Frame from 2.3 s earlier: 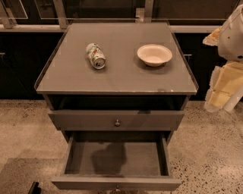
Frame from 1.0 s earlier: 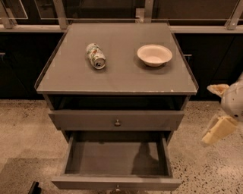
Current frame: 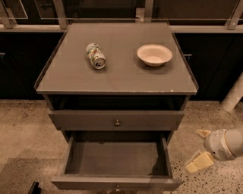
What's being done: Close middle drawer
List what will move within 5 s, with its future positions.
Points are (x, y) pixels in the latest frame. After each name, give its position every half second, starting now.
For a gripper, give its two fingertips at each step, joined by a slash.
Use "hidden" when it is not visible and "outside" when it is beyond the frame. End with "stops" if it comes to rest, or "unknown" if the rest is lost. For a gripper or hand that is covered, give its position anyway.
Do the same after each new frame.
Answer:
gray wooden drawer with metal knob: (117, 162) (117, 162) (117, 162) (117, 162) (117, 162) (117, 162) (117, 162) (117, 162) (117, 160) (117, 158) (117, 157)
robot gripper with yellow fingers: (196, 131)/(186, 170) (189, 139)/(183, 161) (185, 147)/(184, 152) (184, 159)/(183, 162) (184, 171)/(183, 175) (181, 178)/(181, 181) (177, 181)/(176, 184) (175, 183)/(174, 185) (174, 180)/(174, 183) (174, 177)/(174, 180) (172, 177)/(172, 180)

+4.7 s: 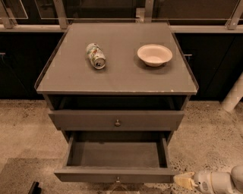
gray wooden drawer with metal knob: (117, 158) (118, 156) (118, 154) (118, 152) (118, 150) (118, 148) (118, 145) (118, 145) (118, 145) (118, 143) (118, 142)
robot gripper with yellow fingers: (174, 177)/(174, 180) (170, 176)/(170, 179) (164, 173)/(164, 176) (159, 169)/(159, 172) (155, 164)/(154, 167) (145, 154)/(145, 157) (144, 150)/(144, 153) (145, 151)/(145, 154) (146, 152)/(146, 155) (147, 149)/(147, 151) (151, 147)/(151, 149)

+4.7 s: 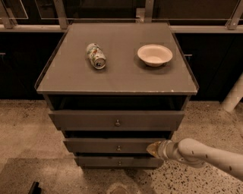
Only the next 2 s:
robot gripper with yellow fingers: (147, 147)/(147, 150) (153, 147)/(153, 149) (156, 147)/(156, 149) (157, 148)/(157, 150) (158, 149)/(158, 151)

